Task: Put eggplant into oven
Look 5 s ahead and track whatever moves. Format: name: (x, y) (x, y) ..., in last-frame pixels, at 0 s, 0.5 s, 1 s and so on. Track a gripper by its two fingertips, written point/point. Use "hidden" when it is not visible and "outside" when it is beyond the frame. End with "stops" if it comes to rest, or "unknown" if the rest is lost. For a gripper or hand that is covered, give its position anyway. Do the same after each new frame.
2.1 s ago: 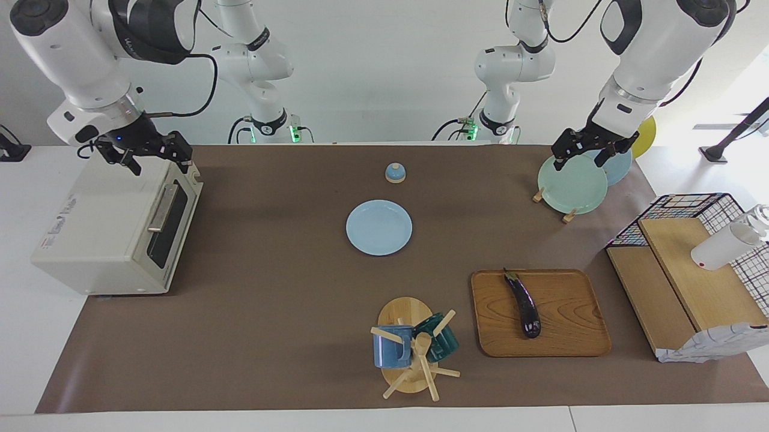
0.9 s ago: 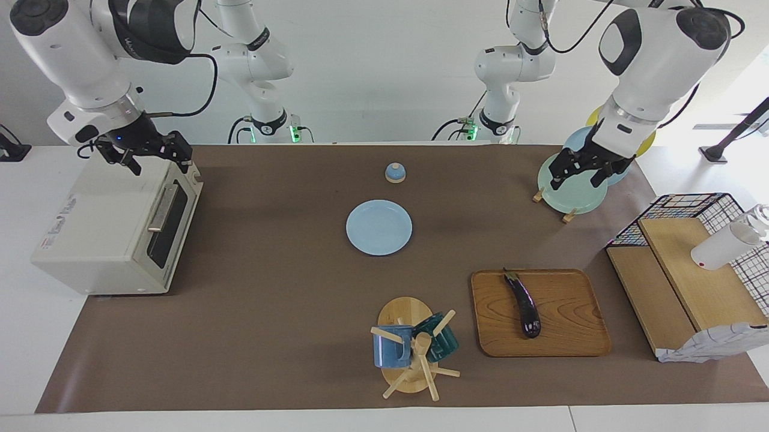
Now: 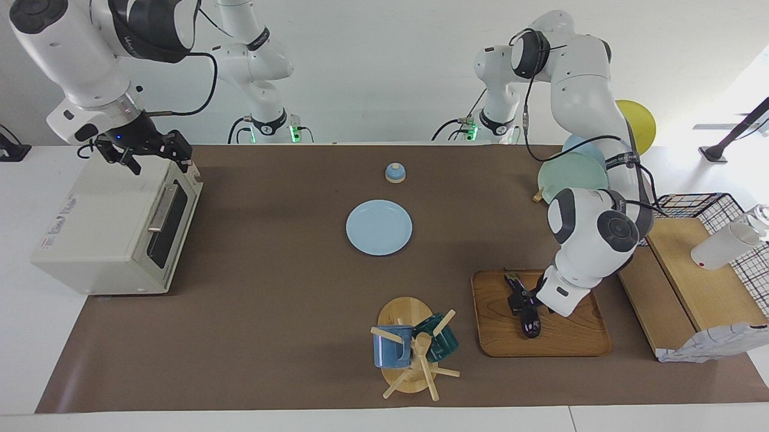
purple eggplant: (525, 306) (525, 306) (525, 306) (522, 285) (487, 243) (418, 220) (389, 214) (383, 219) stops
oven door with glass window: (171, 224) (171, 224) (171, 224) (171, 224) (171, 224) (177, 226) (192, 233) (203, 239) (209, 242) stops
robot's left gripper: (518, 313)/(552, 310) (511, 318)/(545, 316) (516, 319)/(541, 317) (524, 306)/(540, 305) (474, 251)/(490, 248) (408, 232)/(423, 231) (381, 228)/(395, 229) (375, 232)/(389, 232) (370, 231)/(400, 232) (431, 228)/(465, 226) (529, 227)/(564, 225)
robot's right gripper: (139, 171)/(183, 170) (169, 190)/(194, 187) (179, 199)/(179, 199) (168, 198)/(168, 198) (164, 198)/(164, 198) (186, 206)/(186, 206) (225, 227)/(225, 227) (237, 238)/(237, 238) (244, 250)/(244, 250) stops

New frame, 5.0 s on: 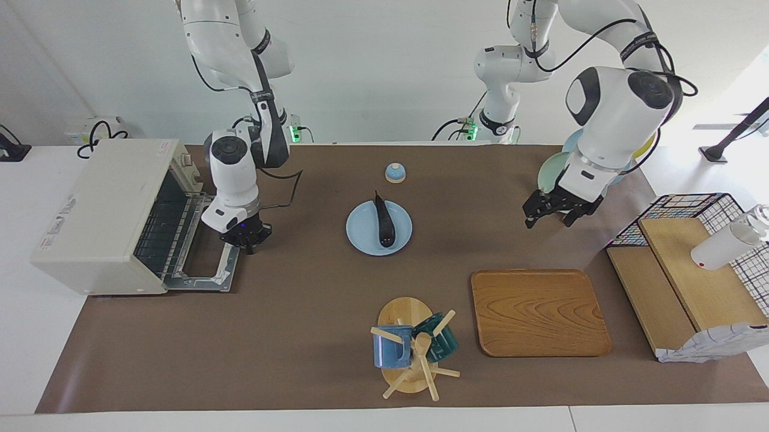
purple eggplant: (386, 222) (386, 222) (386, 222) (386, 222) (386, 222) (386, 222) (385, 222) (377, 220) (305, 229) (236, 233) (182, 234)
light blue plate: (379, 227) (379, 227) (379, 227) (379, 227) (379, 227) (379, 227) (378, 227) (370, 226) (306, 228) (238, 230) (186, 230)
robot's left gripper: (532, 226)/(567, 224) (551, 184)/(589, 183) (551, 177)/(590, 176) (553, 176)/(592, 176) stops
robot's right gripper: (250, 253)/(250, 252) (277, 248)/(281, 248) (321, 227)/(353, 223) (385, 222)/(420, 223) (399, 232)/(430, 232) (408, 230)/(422, 230) (406, 227)/(414, 226) (401, 224)/(402, 224) (344, 227)/(345, 227) (260, 221)/(261, 221) (217, 222)/(218, 221)

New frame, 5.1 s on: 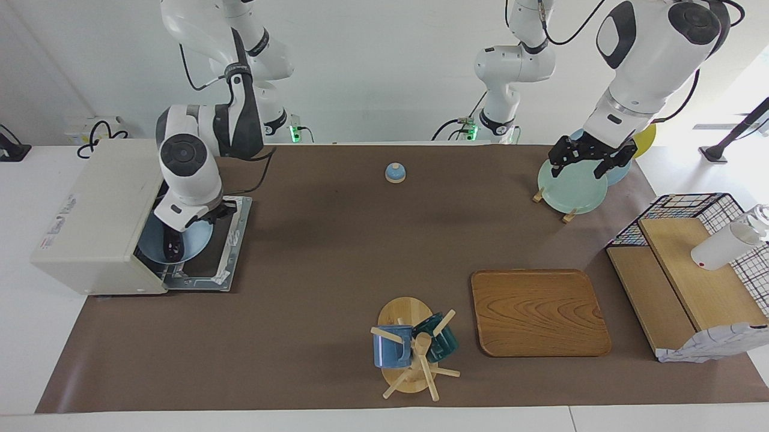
purple eggplant: (172, 234) (163, 231) (162, 230) (167, 230) (168, 230) (168, 230) (168, 230) (167, 230) (158, 229) (147, 229) hidden
light blue plate: (175, 230) (167, 227) (166, 227) (170, 229) (171, 229) (171, 229) (171, 229) (169, 229) (160, 227) (146, 226) (138, 226)
oven door with glass window: (209, 242) (209, 242) (209, 242) (209, 242) (209, 242) (209, 242) (209, 242) (208, 241) (196, 235) (178, 227) (171, 224)
robot's right gripper: (210, 222)/(211, 222) (202, 222)/(203, 222) (201, 220)/(202, 220) (192, 220)/(210, 218) (229, 222)/(237, 221) (259, 241)/(260, 241) (251, 244)/(251, 244) (246, 244)/(246, 244) (233, 229)/(233, 229) (187, 208)/(188, 208) (167, 200)/(167, 200)

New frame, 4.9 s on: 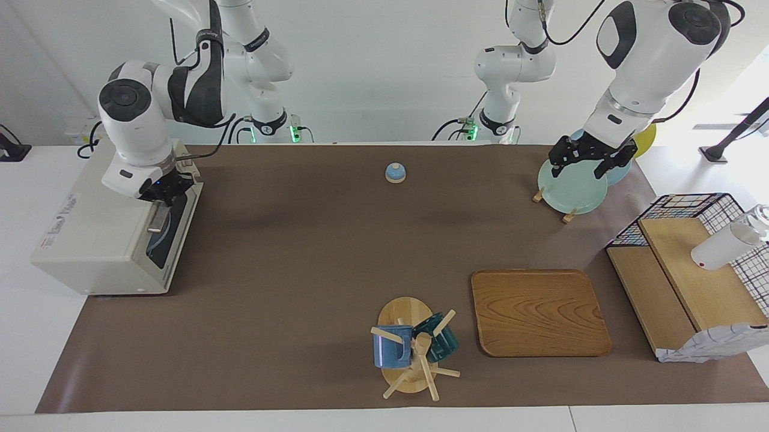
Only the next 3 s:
robot's right gripper: (167, 203)/(168, 203) (171, 189)/(173, 188) (158, 185)/(194, 183) (171, 183)/(214, 181) (161, 180)/(203, 179) (152, 178)/(195, 178) (155, 172)/(198, 171)

